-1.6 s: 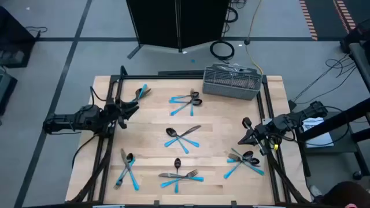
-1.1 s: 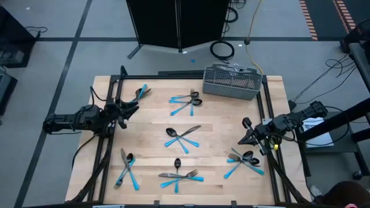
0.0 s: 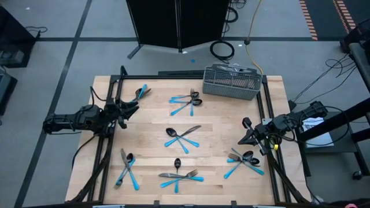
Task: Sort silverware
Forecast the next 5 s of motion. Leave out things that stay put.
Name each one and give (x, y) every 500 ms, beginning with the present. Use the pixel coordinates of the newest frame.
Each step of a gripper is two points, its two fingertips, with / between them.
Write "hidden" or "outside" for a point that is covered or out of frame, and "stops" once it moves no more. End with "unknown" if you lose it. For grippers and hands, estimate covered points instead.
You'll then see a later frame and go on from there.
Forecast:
robot's left gripper: (138, 103)/(139, 107) (138, 103)/(139, 107) (138, 103)/(139, 107) (138, 103)/(139, 107) (138, 103)/(139, 107) (138, 103)/(139, 107) (138, 103)/(139, 107) (133, 97)/(134, 101) (144, 103)/(145, 107) (158, 101)/(160, 106) (152, 97)/(154, 102)
robot's right gripper: (238, 144)/(238, 144) (238, 144)/(238, 144) (238, 144)/(238, 144) (238, 144)/(238, 144) (238, 144)/(238, 144) (238, 144)/(238, 144) (239, 142)/(239, 142) (240, 114)/(240, 114) (240, 113)/(240, 113) (230, 114)/(230, 114) (203, 111)/(204, 107)

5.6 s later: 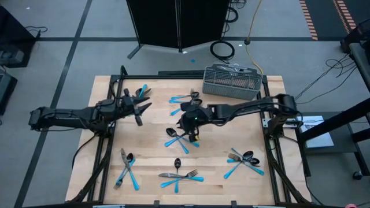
robot's left gripper: (150, 98)/(152, 103) (150, 98)/(152, 103) (150, 98)/(152, 102) (155, 113)/(155, 118) (158, 136)/(156, 141) (159, 143)/(157, 148) stops
robot's right gripper: (176, 128)/(176, 125) (175, 138)/(174, 136) (176, 150)/(175, 147) (178, 168)/(178, 165) (181, 181)/(180, 177) (188, 170)/(190, 168) (191, 183)/(192, 180) (196, 182)/(197, 179) (189, 176)/(190, 173) (187, 174)/(188, 171) (185, 176)/(186, 171)

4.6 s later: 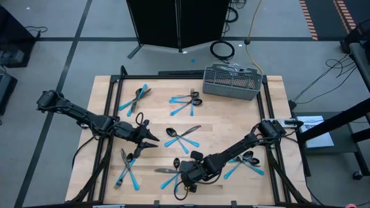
blue-handled knife: (177, 172) (177, 172) (177, 172) (177, 172) (178, 172) (182, 172) (191, 164) (214, 125) (237, 87) (253, 77) (263, 72)
blue-handled fork: (176, 176) (176, 176) (175, 176) (175, 176) (175, 176) (175, 176) (174, 176) (169, 178) (164, 179) stops
robot's left gripper: (159, 141)/(158, 146) (159, 141)/(158, 146) (159, 141)/(158, 146) (159, 141)/(158, 146) (159, 141)/(158, 146) (159, 142)/(158, 146) (159, 142)/(158, 146) (159, 142)/(158, 147) (159, 142)/(157, 147) (161, 139)/(159, 144) (163, 132)/(162, 138)
robot's right gripper: (185, 175)/(186, 171) (185, 175)/(186, 171) (185, 176)/(186, 172) (180, 175)/(181, 171) (179, 172)/(179, 168) (181, 173)/(181, 172) (193, 174)/(193, 173) (204, 147)/(204, 146) (235, 87)/(236, 86) (259, 79)/(260, 79) (265, 74)/(265, 74)

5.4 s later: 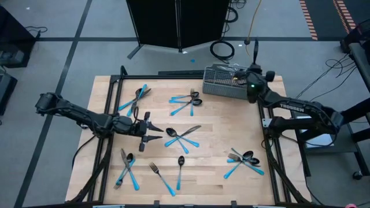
blue-handled knife: (254, 62) (253, 68) (251, 75) (250, 80) stops
robot's left gripper: (164, 132)/(163, 137) (166, 132)/(165, 138) (168, 130)/(168, 136) (169, 129)/(169, 134) (169, 128)/(169, 133) (170, 124)/(169, 130) (170, 126)/(169, 131) (171, 126)/(171, 131) (166, 136)/(167, 141) (169, 142)/(169, 147) (167, 140)/(168, 145)
robot's right gripper: (253, 63)/(254, 63) (256, 71)/(256, 71) (249, 78)/(251, 78) (246, 74)/(251, 73) (219, 79)/(222, 76) (219, 137)/(220, 134) (220, 146)/(222, 143) (191, 143)/(192, 140) (182, 142)/(183, 138) stops

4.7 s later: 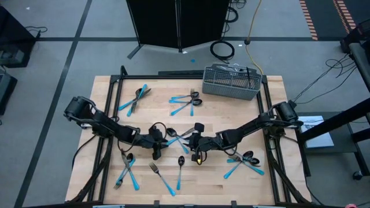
robot's left gripper: (168, 142)/(169, 146) (165, 140)/(166, 144) (163, 139)/(164, 144) (164, 140)/(164, 142) (164, 140)/(164, 142) (162, 138)/(163, 140) (162, 137)/(163, 140) stops
robot's right gripper: (183, 143)/(183, 139) (183, 143)/(183, 139) (183, 143)/(183, 139) (183, 143)/(183, 139) (183, 143)/(184, 139) (185, 137)/(185, 133) (187, 132)/(188, 129) (178, 135)/(178, 131) (167, 138)/(167, 135) stops

